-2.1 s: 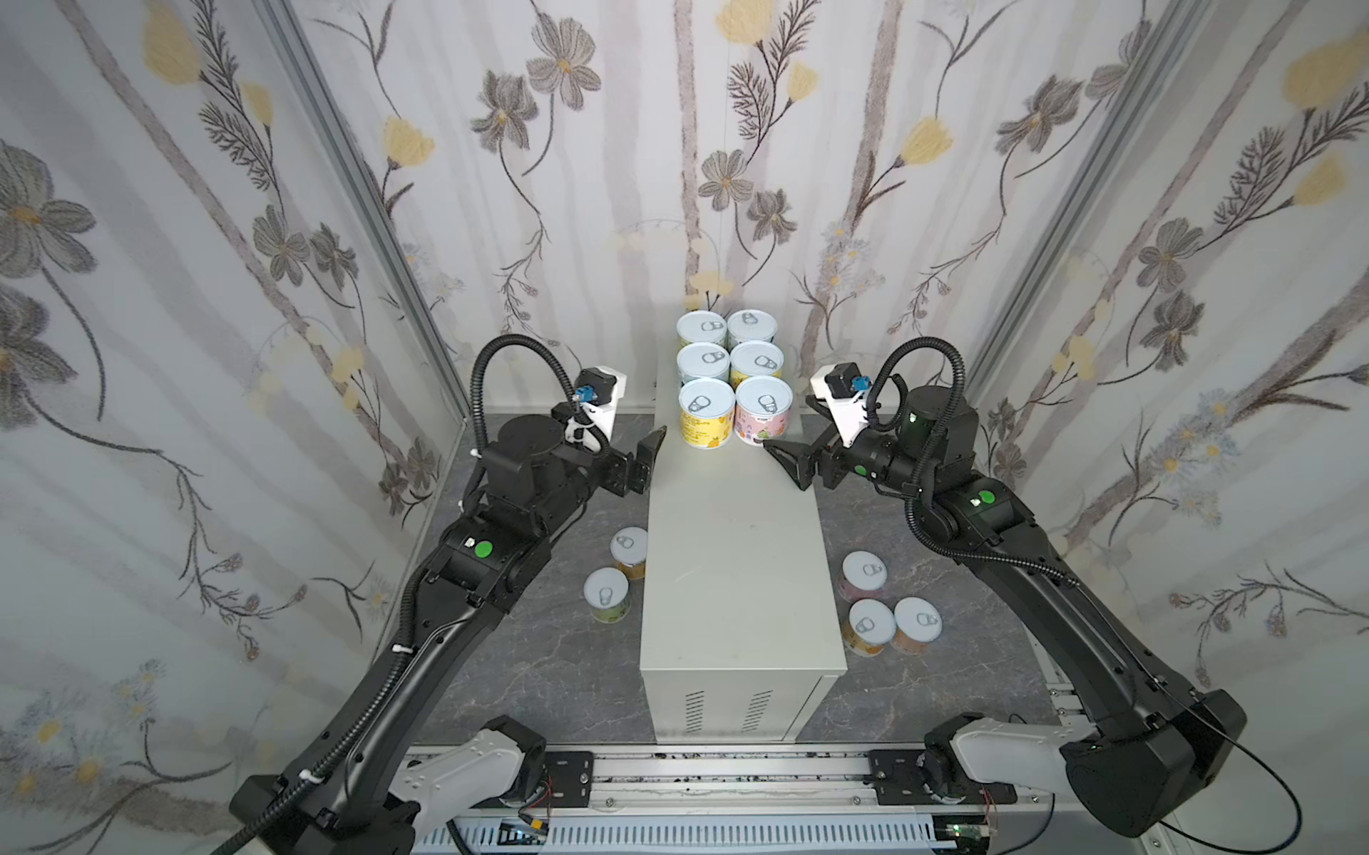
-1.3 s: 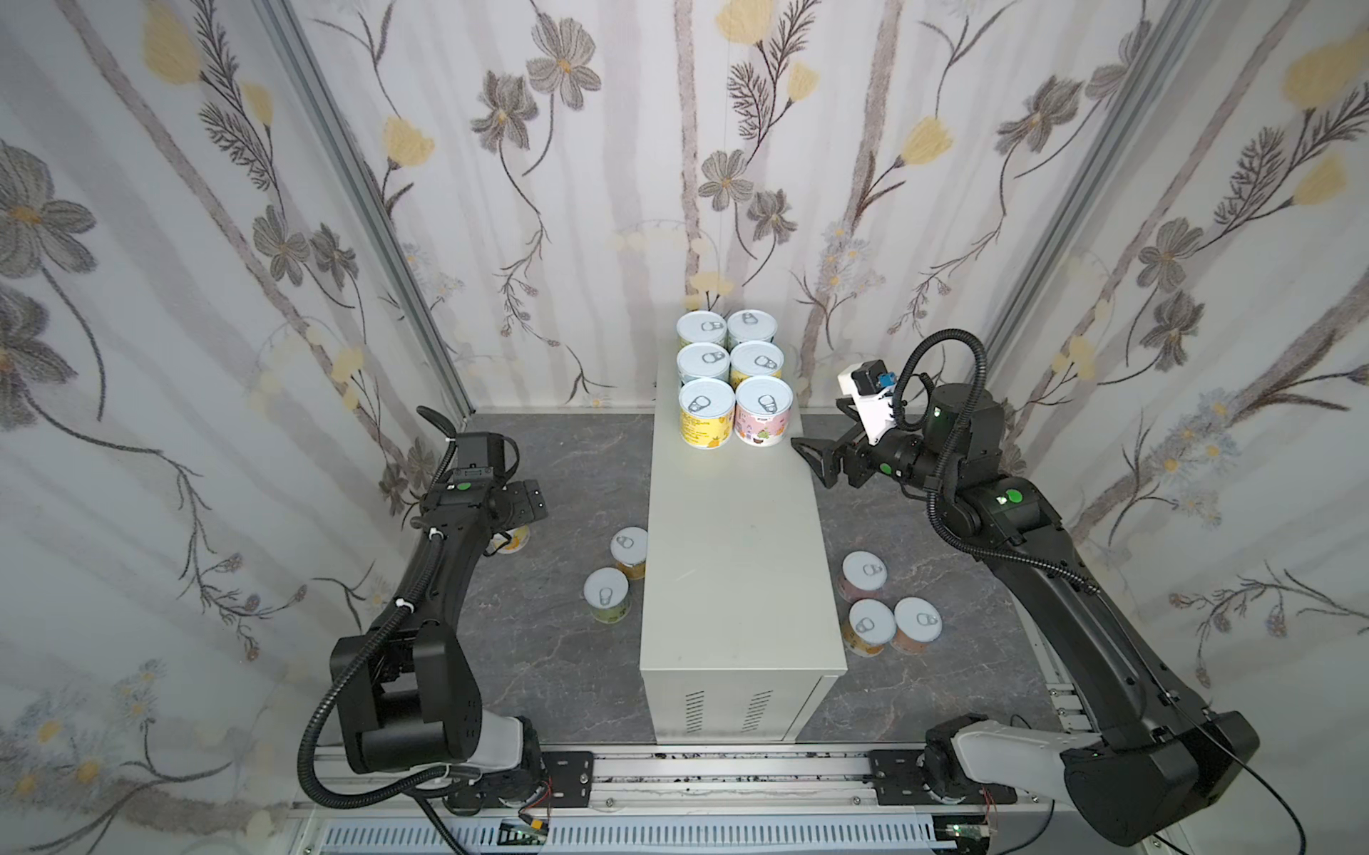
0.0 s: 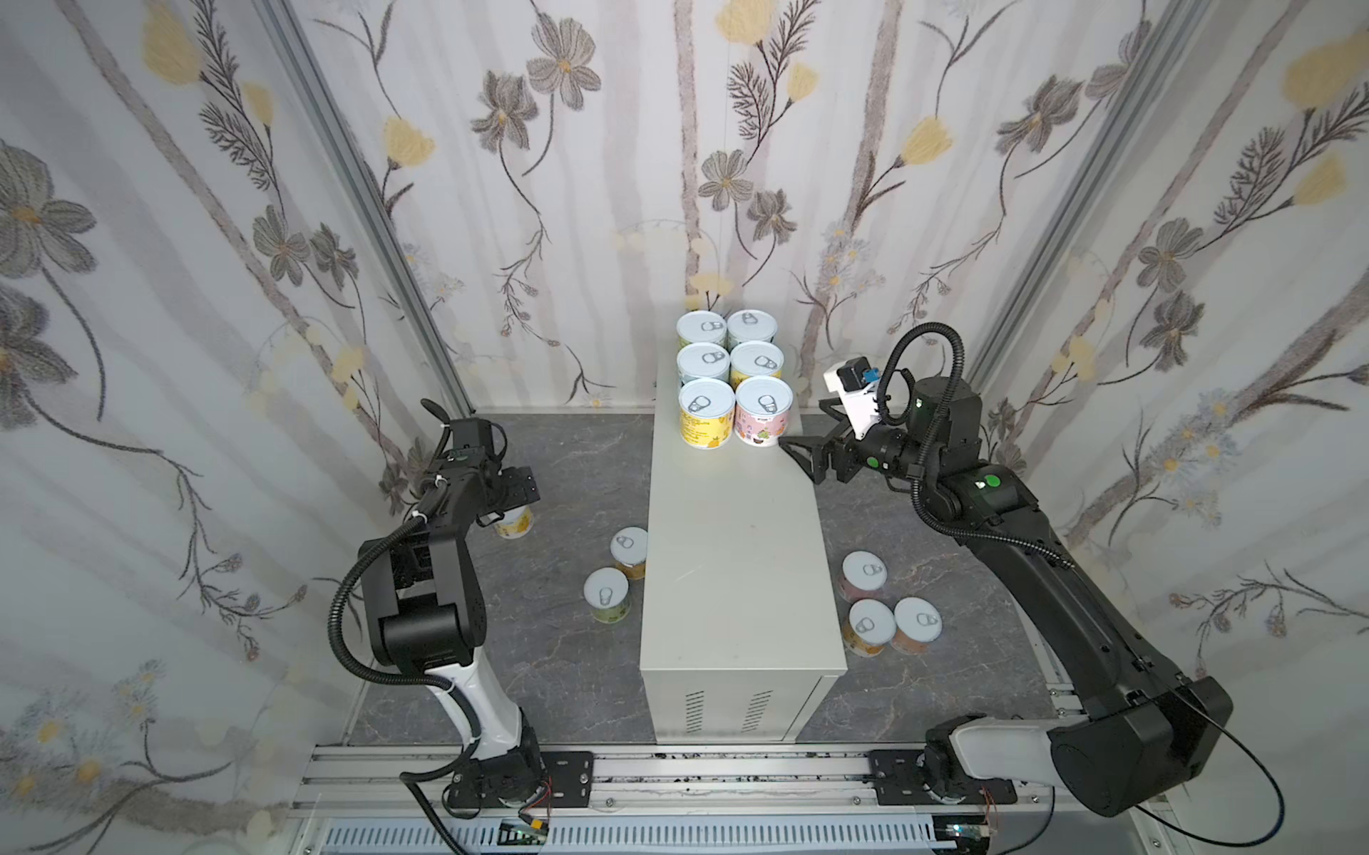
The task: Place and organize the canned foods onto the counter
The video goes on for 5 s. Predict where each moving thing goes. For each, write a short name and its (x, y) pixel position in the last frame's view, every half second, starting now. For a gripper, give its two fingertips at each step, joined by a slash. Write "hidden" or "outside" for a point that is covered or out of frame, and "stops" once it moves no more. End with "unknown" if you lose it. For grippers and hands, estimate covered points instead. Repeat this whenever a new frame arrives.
yellow-label can: (513, 517) (512, 510) (511, 503) (509, 496) (555, 468) (597, 459) (637, 461) (677, 463) (688, 462) stops
robot's left gripper: (479, 509)/(529, 492) (488, 517)/(533, 503) (496, 518)/(529, 509) (489, 491)/(526, 483) (534, 447)/(579, 444) (605, 450)/(653, 459) (651, 456)/(698, 471) (669, 451)/(718, 467) (674, 452)/(725, 470) (651, 464)/(715, 493) (627, 477)/(683, 521)
robot's right gripper: (780, 442)/(819, 407) (779, 442)/(818, 407) (778, 441)/(817, 407) (788, 456)/(828, 419) (788, 465)/(826, 418) (785, 491)/(820, 437) (788, 503)/(823, 449) (791, 509)/(828, 454) (792, 508)/(829, 453) (784, 493)/(821, 440) (780, 483)/(819, 432)

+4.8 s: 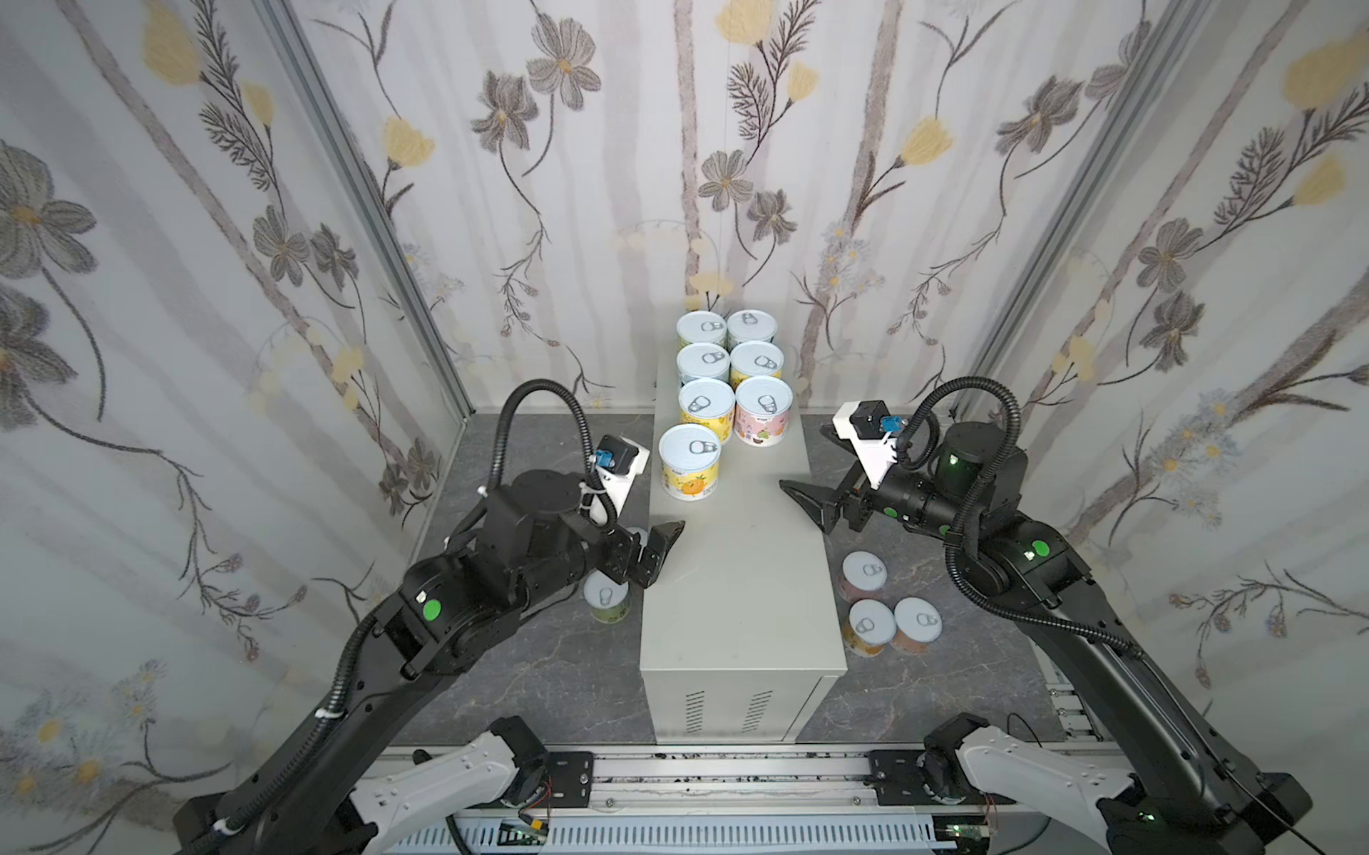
robot's left gripper: (624, 487)/(683, 526) (642, 456)/(696, 500) (647, 445)/(699, 483) (660, 444)/(700, 474) (670, 445)/(706, 473) (672, 444)/(708, 472) (672, 444)/(708, 472) (673, 445)/(709, 472) (674, 445)/(709, 472) (664, 439)/(708, 473) (574, 371)/(650, 405)
robot's right gripper: (781, 484)/(819, 432) (777, 482)/(817, 433) (774, 481)/(813, 433) (772, 484)/(811, 436) (775, 483)/(816, 436) (775, 484)/(816, 438) (775, 485)/(816, 438) (775, 485)/(815, 438) (775, 484)/(815, 437) (791, 486)/(834, 439) (879, 473)/(938, 464)

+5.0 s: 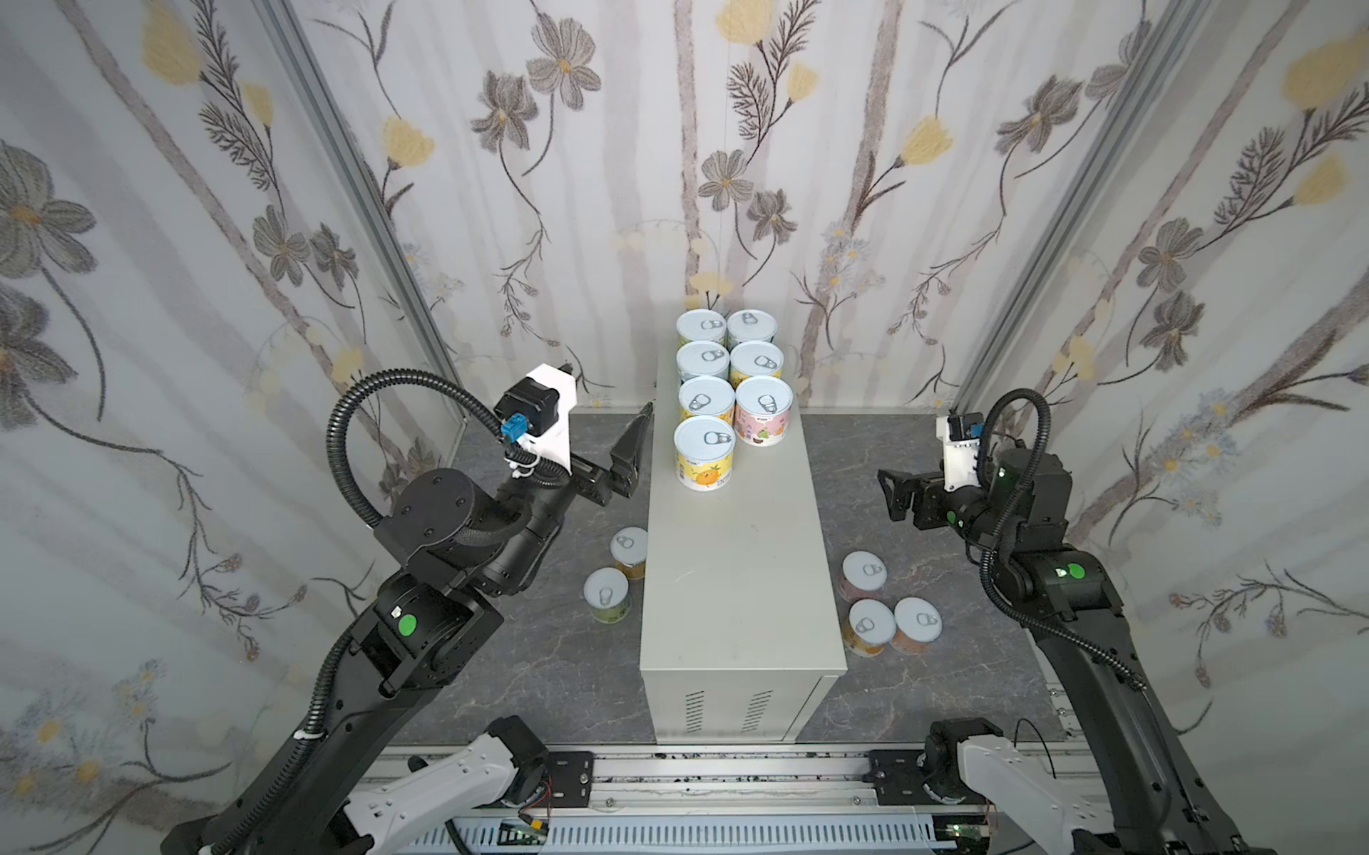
peach-label can with orange fruit: (915, 624) (915, 624) (915, 624) (914, 627) (912, 628) (910, 619) (913, 566) (878, 521) (815, 498) (790, 502) (781, 510)
robot's left gripper: (574, 371)/(650, 405) (532, 302)/(617, 323) (538, 300)/(616, 323) (543, 306)/(619, 331) (545, 312)/(619, 337) (546, 317)/(619, 342) (547, 327)/(619, 366) (611, 360)/(661, 429) (663, 411)/(694, 497) (698, 477)/(718, 559) (717, 501)/(734, 583)
robot's right gripper: (879, 473)/(938, 464) (919, 558)/(970, 594) (902, 604)/(944, 650) (890, 597)/(934, 639) (888, 615)/(931, 646) (893, 615)/(926, 639) (887, 560)/(927, 580) (871, 460)/(917, 471) (795, 494)/(843, 484) (762, 519)/(808, 503) (755, 526)/(806, 506)

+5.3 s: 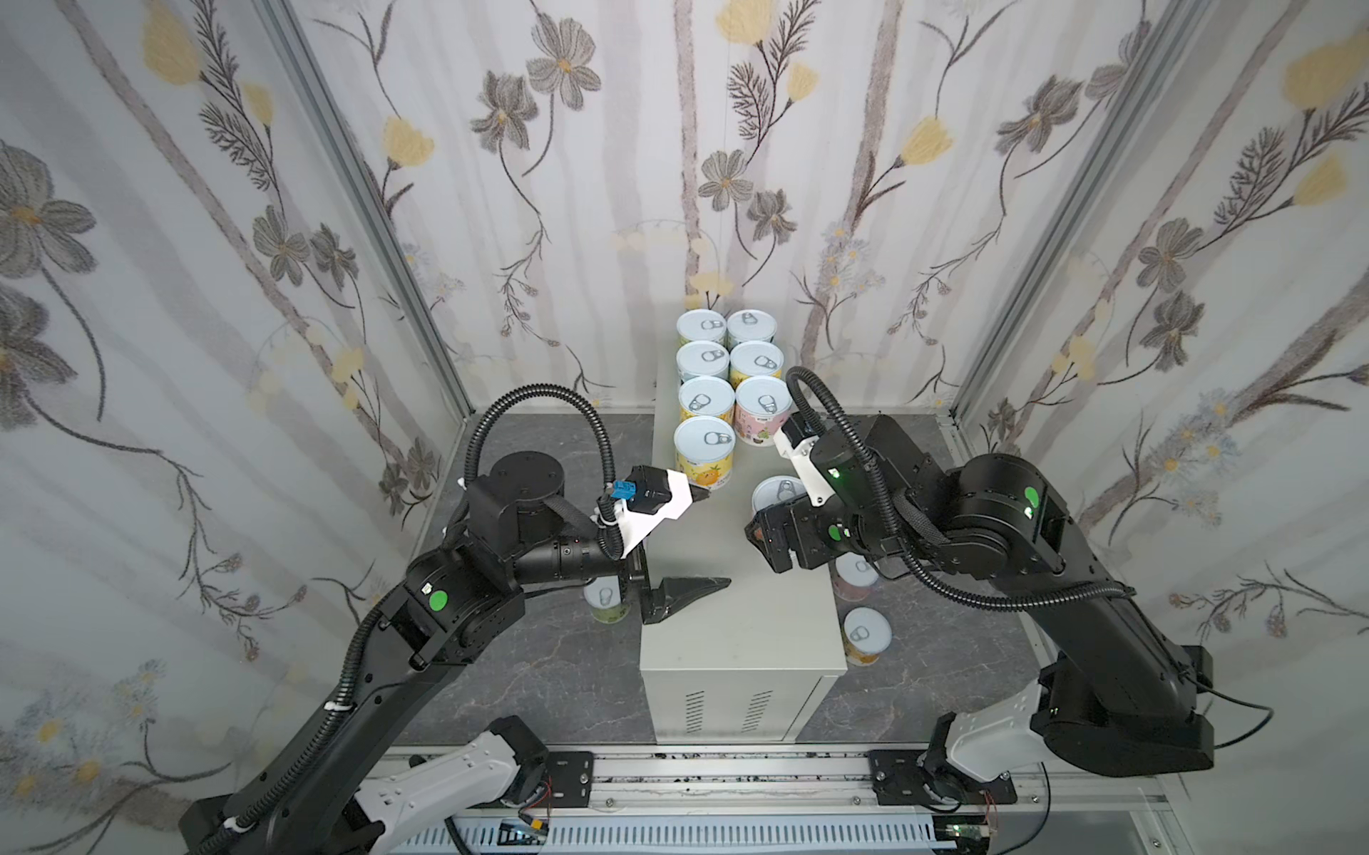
peach-label can with orange fruit: (781, 513) (786, 513) (789, 513) (787, 503) (783, 487) (778, 470) (774, 460) (771, 454) stops
robot's left gripper: (709, 497)/(729, 580) (643, 444)/(694, 517) (628, 409)/(691, 470) (625, 430)/(686, 482) (641, 472)/(686, 509) (651, 462)/(694, 497) (661, 460)/(702, 494) (666, 459)/(707, 494) stops
robot's right gripper: (749, 531)/(809, 507) (777, 542)/(837, 506) (792, 555)/(829, 523) (775, 545)/(812, 512) (778, 520)/(813, 492) (772, 506)/(806, 482) (773, 495)/(806, 474) (769, 490)/(797, 471) stops

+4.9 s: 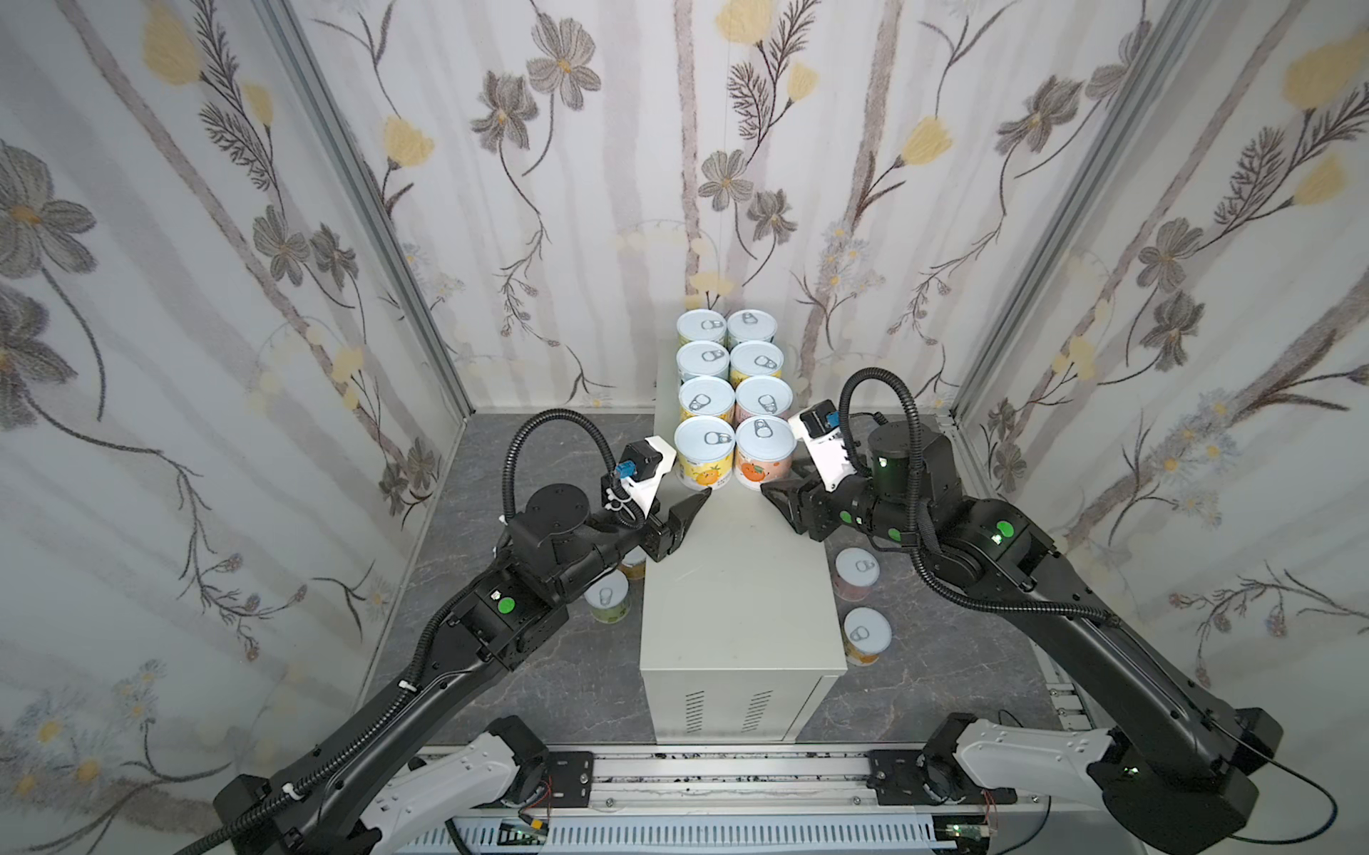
green-label can: (607, 594) (607, 594) (607, 594) (607, 594) (607, 594) (607, 594) hidden hidden hidden hidden (567, 511)
robot's left gripper: (675, 460)/(708, 489) (677, 460)/(709, 488) (678, 461)/(709, 488) (678, 462)/(708, 489) (571, 450)/(634, 478) (548, 529)/(610, 537) (571, 595)/(628, 587) (581, 607)/(635, 597) (593, 598)/(629, 592) (577, 546)/(618, 537) (545, 514)/(594, 509)
robot's right gripper: (763, 489)/(793, 468) (762, 488)/(793, 467) (762, 489)/(794, 465) (759, 492)/(797, 465) (800, 502)/(854, 467) (880, 467)/(947, 460) (869, 473)/(926, 471) (854, 465)/(905, 463) (853, 468)/(904, 466) (851, 461)/(901, 457) (853, 442)/(904, 432)

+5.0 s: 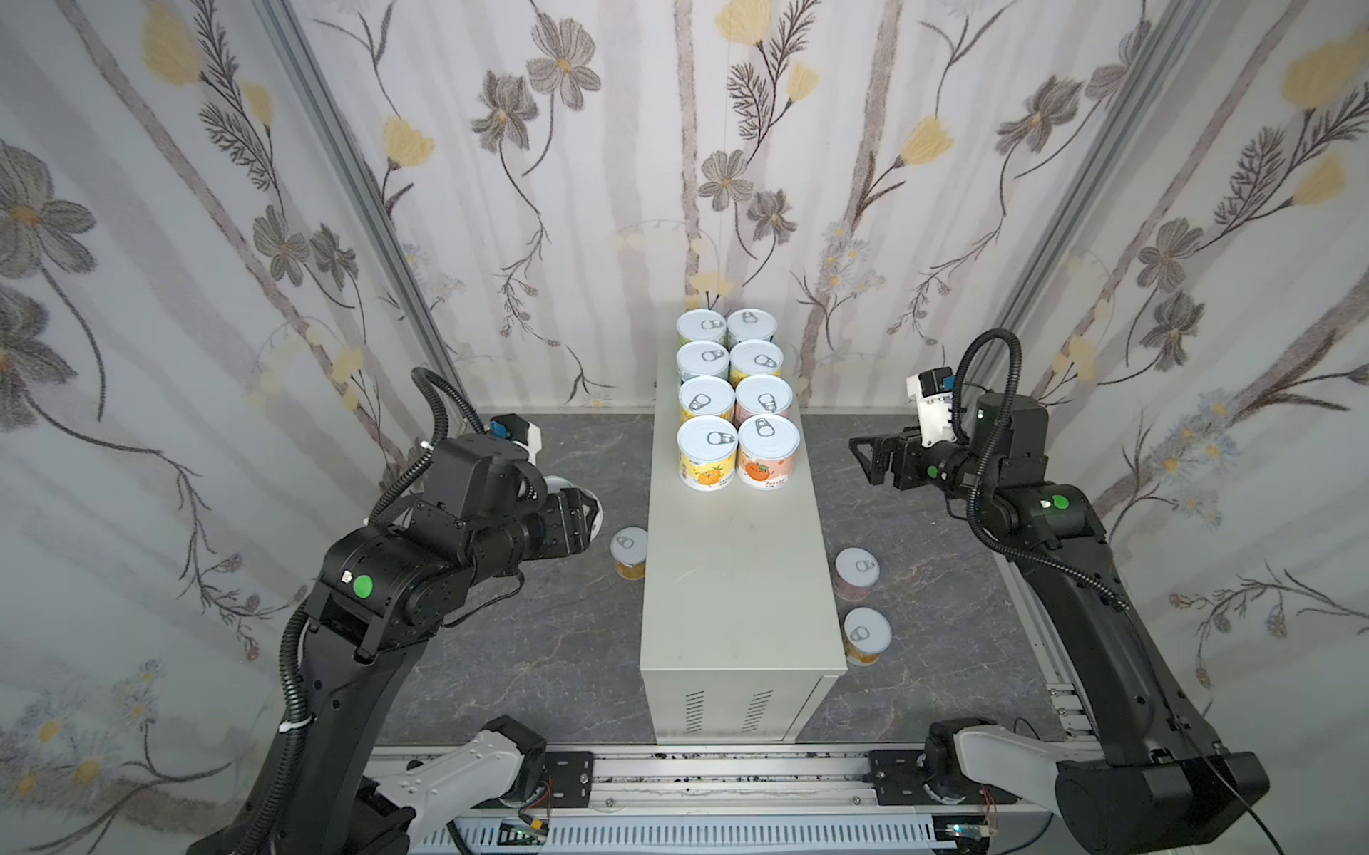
green-label can: (567, 511) (621, 512) (685, 521) (696, 520) (696, 519) (694, 516) (693, 511) (696, 509) (697, 504) stops
robot's left gripper: (546, 513)/(596, 509) (605, 515)/(653, 526) (673, 514)/(720, 532) (678, 517)/(733, 538) (658, 524)/(724, 551) (637, 535)/(690, 571) (659, 516)/(701, 550) (665, 514)/(700, 543) (663, 509)/(699, 536) stops
robot's right gripper: (851, 442)/(903, 432) (842, 462)/(894, 447) (845, 473)/(897, 457) (844, 482)/(896, 465) (848, 482)/(901, 463) (843, 484)/(889, 444) (812, 494)/(849, 446) (798, 495)/(833, 448) stops

